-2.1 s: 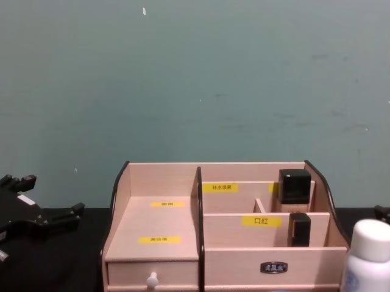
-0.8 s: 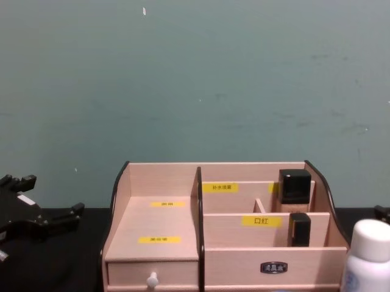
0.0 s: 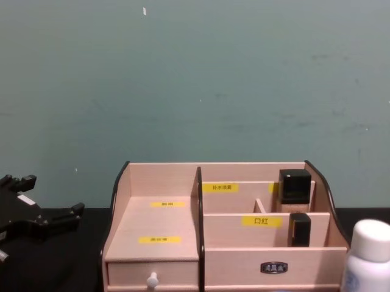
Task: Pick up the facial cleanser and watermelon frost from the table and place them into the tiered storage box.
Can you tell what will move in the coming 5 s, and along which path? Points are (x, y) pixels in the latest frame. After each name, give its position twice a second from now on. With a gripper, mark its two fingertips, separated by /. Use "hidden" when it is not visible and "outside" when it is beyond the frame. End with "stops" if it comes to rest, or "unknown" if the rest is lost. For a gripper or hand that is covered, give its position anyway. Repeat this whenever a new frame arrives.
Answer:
right gripper: outside outside outside outside outside outside (358, 289)/(389, 272) (342, 287)/(387, 265) (333, 287)/(380, 259) (331, 286)/(378, 259) (335, 284)/(372, 263)

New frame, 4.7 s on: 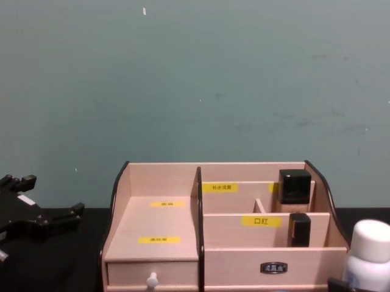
white spray bottle: (368, 283) (365, 285) (365, 285) (364, 280) (354, 254) (321, 202) (282, 162) (264, 150) (254, 148) (248, 150) (241, 153)
right gripper: (331, 286)/(378, 259) (337, 282)/(369, 266) (337, 281)/(368, 266) (338, 274)/(368, 260) (331, 241)/(363, 227) (298, 184)/(335, 172) (260, 143)/(296, 133) (243, 132)/(277, 124) (234, 131)/(266, 123) (228, 134)/(260, 126) (222, 137)/(254, 129)

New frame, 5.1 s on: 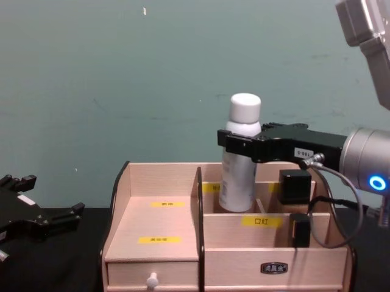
white spray bottle: (240, 153) (242, 164) (240, 179) (239, 192) (238, 194) (233, 193) stops
right gripper: (221, 137)/(253, 130) (222, 148)/(254, 139) (223, 164)/(255, 155) (224, 177)/(255, 168) (222, 181)/(255, 170) (218, 182)/(255, 167) (224, 172)/(265, 155) (250, 169)/(292, 147) (281, 229)/(326, 197) (314, 279)/(351, 256) (319, 291)/(349, 284)

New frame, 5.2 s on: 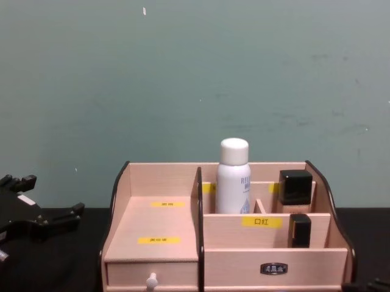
right gripper: (317, 291)/(345, 289) (308, 291)/(336, 291) outside outside outside outside outside outside outside outside outside

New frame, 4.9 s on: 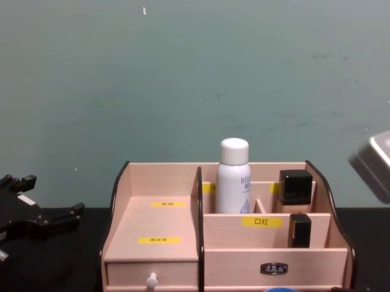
clear jar with blue lid: (281, 291) (260, 283) (224, 257) (188, 231) (166, 212) (166, 205) (166, 206) (166, 209) (166, 212) stops
right gripper: outside (243, 291)/(283, 265) (205, 261)/(245, 237) (167, 230)/(207, 208) (145, 208)/(185, 189) (147, 201)/(185, 183) (145, 202)/(187, 183) (144, 206)/(189, 184) (142, 209)/(192, 185) (179, 195)/(233, 172) (225, 177)/(283, 155)

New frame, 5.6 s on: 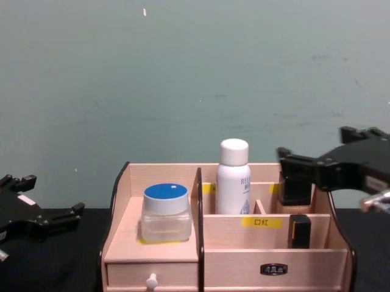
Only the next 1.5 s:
right gripper: (281, 156)/(344, 134) (336, 170)/(389, 151) (341, 197)/(389, 178) (340, 194)/(389, 175)

